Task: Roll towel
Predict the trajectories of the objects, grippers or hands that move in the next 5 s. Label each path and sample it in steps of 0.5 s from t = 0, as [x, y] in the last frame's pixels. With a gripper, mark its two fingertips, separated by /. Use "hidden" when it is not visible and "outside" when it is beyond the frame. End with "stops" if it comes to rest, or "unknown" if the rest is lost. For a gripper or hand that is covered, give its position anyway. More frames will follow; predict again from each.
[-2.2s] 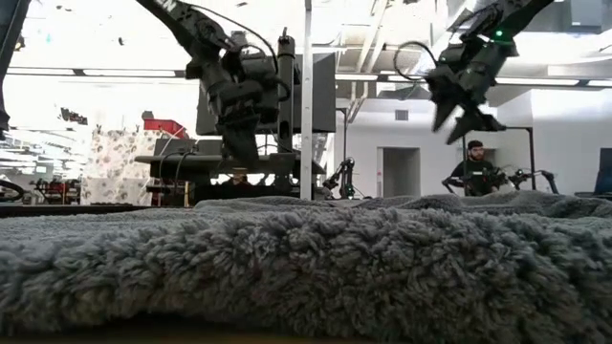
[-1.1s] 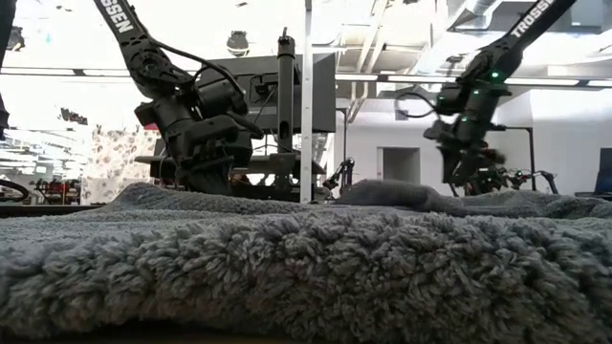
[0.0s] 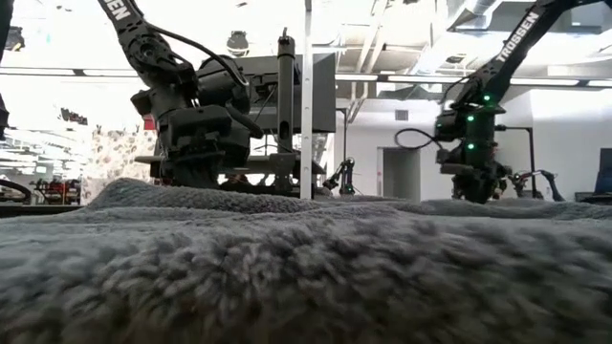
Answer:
gray towel: [306, 268] [306, 268] [306, 268] [306, 270] [306, 270] [306, 271] [306, 271] [306, 248] [306, 255] [306, 261] [306, 267]
robot's left gripper: [188, 248]/[190, 242] [191, 210]/[195, 205] [206, 203]/[212, 202] [170, 221]/[175, 222] [199, 167]/[202, 164] [152, 151]/[147, 143] outside outside outside [122, 185]/[131, 183] [140, 214]/[149, 214]
robot's right gripper: [470, 210]/[477, 209] [439, 177]/[444, 180] [442, 171]/[446, 175] [496, 208]/[500, 213] [470, 170]/[475, 177] [522, 181]/[514, 187] outside outside outside [479, 194]/[488, 197] [453, 230]/[464, 231]

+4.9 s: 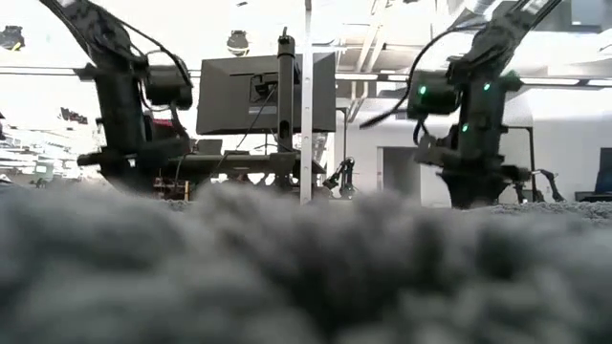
robot's left gripper: [136, 208]/[146, 208] [159, 218]/[167, 218] [190, 165]/[196, 163] [195, 150]/[200, 144] [99, 227]/[107, 225] [83, 227]/[90, 225] [81, 219]/[86, 216] [133, 145]/[140, 134] outside outside outside
robot's right gripper: [457, 224]/[468, 225] [436, 224]/[447, 227] [402, 155]/[409, 162] [422, 135]/[428, 143] [473, 216]/[484, 218] [503, 227]/[514, 230] [521, 217]/[531, 223] [533, 134]/[543, 150] outside outside outside

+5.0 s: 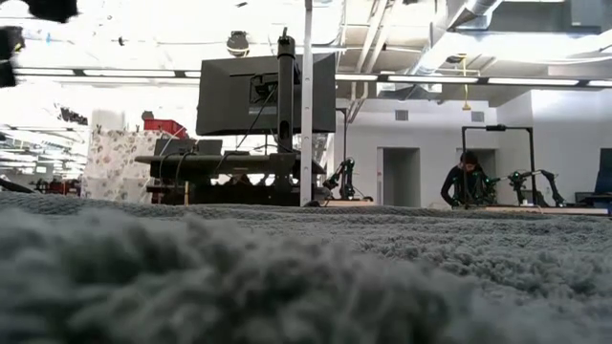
gray towel: [302, 271] [302, 271] [302, 271] [302, 271] [302, 271] [303, 271] [305, 220] [306, 143] [306, 141] [306, 139] [306, 167]
robot's left gripper: outside outside outside outside outside outside outside outside outside outside [137, 123]/[137, 123]
robot's right gripper: outside outside outside outside outside outside outside outside outside outside [506, 127]/[506, 127]

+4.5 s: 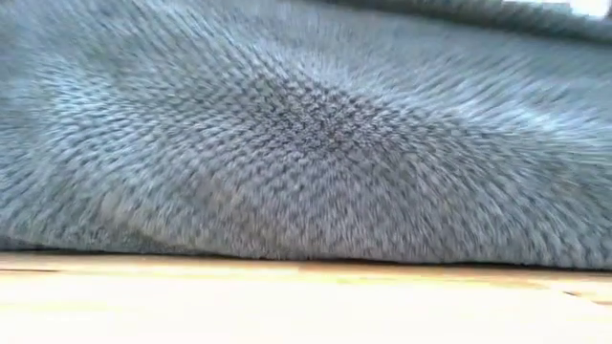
gray towel: [306, 139] [306, 167] [306, 195] [303, 202] [302, 207] [302, 212] [302, 212] [302, 212] [304, 213] [307, 213] [309, 214]
robot's left gripper: outside [137, 123]/[137, 123] [162, 149]/[162, 149] [177, 163]/[177, 163] [181, 172]/[181, 172] [179, 158]/[182, 162] [171, 187]/[176, 187] [174, 208]/[173, 208] [171, 205]/[171, 205] [180, 189]/[180, 189] [185, 180]/[186, 182]
robot's right gripper: outside [506, 127]/[506, 127] [476, 164]/[476, 164] [468, 190]/[468, 190] [464, 192]/[464, 192] [450, 174]/[460, 177] [429, 161]/[434, 169] [405, 146]/[401, 156] [401, 143]/[397, 154] [401, 143]/[399, 154] [407, 153]/[408, 160]

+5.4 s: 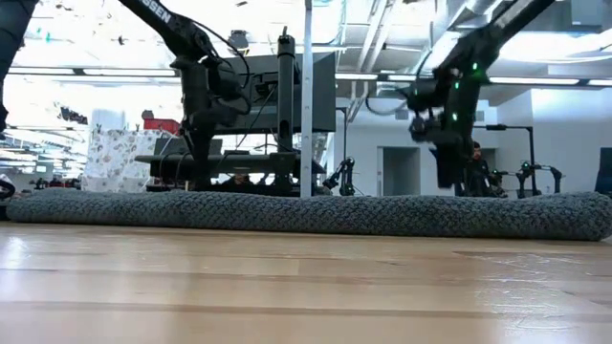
gray towel: [310, 214] [310, 214] [309, 214] [307, 213] [307, 213] [310, 213] [321, 214] [321, 214] [299, 215] [270, 216] [234, 224]
robot's left gripper: [201, 166]/[203, 165] [207, 165]/[208, 164] [203, 165]/[205, 165] [202, 165]/[203, 165] [184, 180]/[186, 178] [125, 211]/[128, 210] [107, 206]/[111, 205] [159, 174]/[163, 172] [177, 203]/[181, 203] [98, 226]/[101, 226] [84, 218]/[96, 207]
robot's right gripper: [438, 188]/[444, 188] [454, 212]/[450, 211] [441, 182]/[441, 182] [444, 192]/[449, 192] [420, 171]/[430, 185] [434, 220]/[445, 226] [464, 222]/[474, 223] [440, 170]/[454, 178] [442, 170]/[463, 187] [470, 233]/[486, 234] [420, 220]/[429, 221]

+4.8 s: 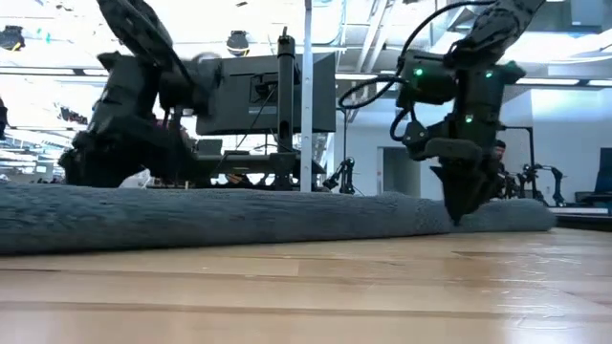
gray towel: [253, 217] [206, 234] [206, 234] [182, 237] [239, 247] [296, 256] [296, 256] [311, 241] [311, 241] [302, 242] [298, 243]
robot's left gripper: [79, 228]/[86, 225] outside [128, 180]/[132, 179] [14, 233]/[16, 230] [41, 226]/[57, 209] [110, 135]/[116, 128] [210, 184]/[213, 184] [123, 222]/[124, 225] [218, 131]/[215, 122] [132, 233]/[124, 232] [201, 150]/[200, 143]
robot's right gripper: [447, 228]/[457, 228] [467, 211]/[470, 212] [462, 189]/[481, 205] [434, 221]/[458, 233] [388, 198]/[404, 211] [407, 147]/[418, 164] [380, 177]/[409, 198] [450, 215]/[475, 222] [407, 175]/[427, 188] [438, 227]/[454, 233] [415, 173]/[433, 188]

